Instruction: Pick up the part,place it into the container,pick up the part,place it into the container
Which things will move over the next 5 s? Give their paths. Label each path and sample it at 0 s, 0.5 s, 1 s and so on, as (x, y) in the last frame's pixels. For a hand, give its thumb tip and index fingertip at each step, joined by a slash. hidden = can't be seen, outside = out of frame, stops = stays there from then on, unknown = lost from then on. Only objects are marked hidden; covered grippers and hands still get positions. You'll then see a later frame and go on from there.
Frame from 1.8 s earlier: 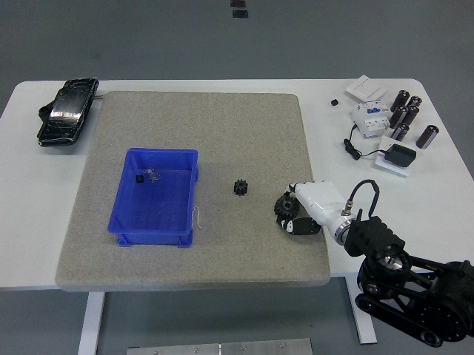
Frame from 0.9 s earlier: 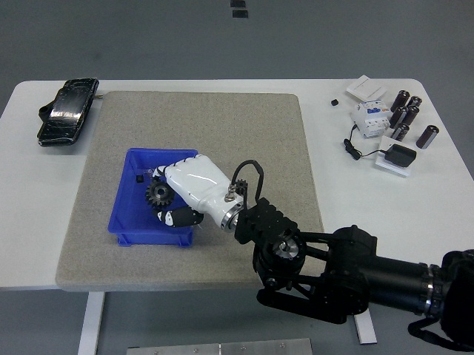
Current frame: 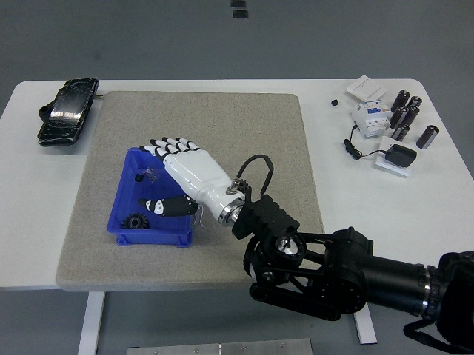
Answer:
white and black robot hand: (139, 202)/(140, 148) (218, 183)/(222, 149) (225, 200)/(226, 171) (234, 199)/(234, 178) (237, 198)/(236, 179) (221, 186)/(220, 169) (185, 175)/(183, 159) (184, 172)/(180, 148) (214, 190)/(213, 157) (227, 198)/(230, 168) (230, 196)/(233, 175)

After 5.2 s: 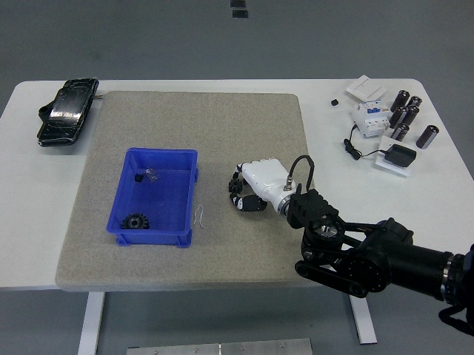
small black gear: (236, 186) (236, 186) (236, 186) (234, 185) (197, 161) (153, 183) hidden (173, 222) stops
white and black robot hand: (231, 195)/(234, 177) (234, 195)/(234, 177) (236, 194)/(233, 176) (235, 193)/(231, 175) (199, 171)/(193, 152) (157, 192)/(147, 172) (149, 206)/(149, 186) (173, 154)/(182, 118) (252, 132)/(261, 114) (346, 128)/(329, 98) (373, 117)/(354, 86)

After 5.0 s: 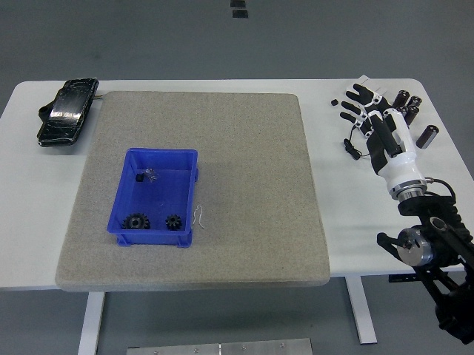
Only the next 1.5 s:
white and black robot hand: (373, 117)/(354, 86) (388, 109)/(370, 77) (409, 101)/(391, 69) (415, 102)/(396, 71)

